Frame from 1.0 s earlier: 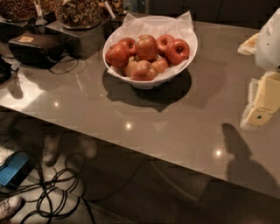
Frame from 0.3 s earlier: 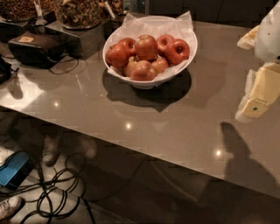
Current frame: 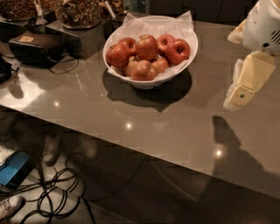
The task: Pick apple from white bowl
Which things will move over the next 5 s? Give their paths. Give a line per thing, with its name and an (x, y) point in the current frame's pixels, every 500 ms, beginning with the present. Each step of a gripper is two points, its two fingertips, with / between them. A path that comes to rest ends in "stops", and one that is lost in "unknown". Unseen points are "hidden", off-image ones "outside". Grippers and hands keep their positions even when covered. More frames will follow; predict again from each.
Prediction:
robot gripper: (228, 108)/(230, 39) (213, 97)/(213, 32) (205, 94)/(208, 31) (173, 69)/(178, 21) (165, 64)/(172, 18) (155, 56)/(165, 15) (151, 50)/(163, 13) (150, 45)/(161, 12) (148, 42)/(160, 13) (145, 45)/(157, 19) (143, 49)/(155, 26)

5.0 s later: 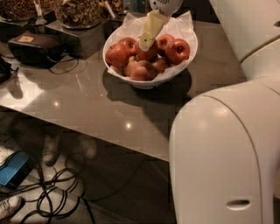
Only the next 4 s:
red apple: (147, 48) (147, 48) (147, 48) (147, 48) (147, 48) (144, 47) (141, 46) (139, 41) (136, 35)
robot gripper: (143, 49)/(155, 26) (144, 50)/(156, 30) (142, 53)/(154, 34) (142, 56)/(153, 38) (141, 58)/(151, 42) (139, 58)/(149, 42) (137, 57)/(146, 41) (135, 52)/(143, 35) (133, 47)/(140, 28)

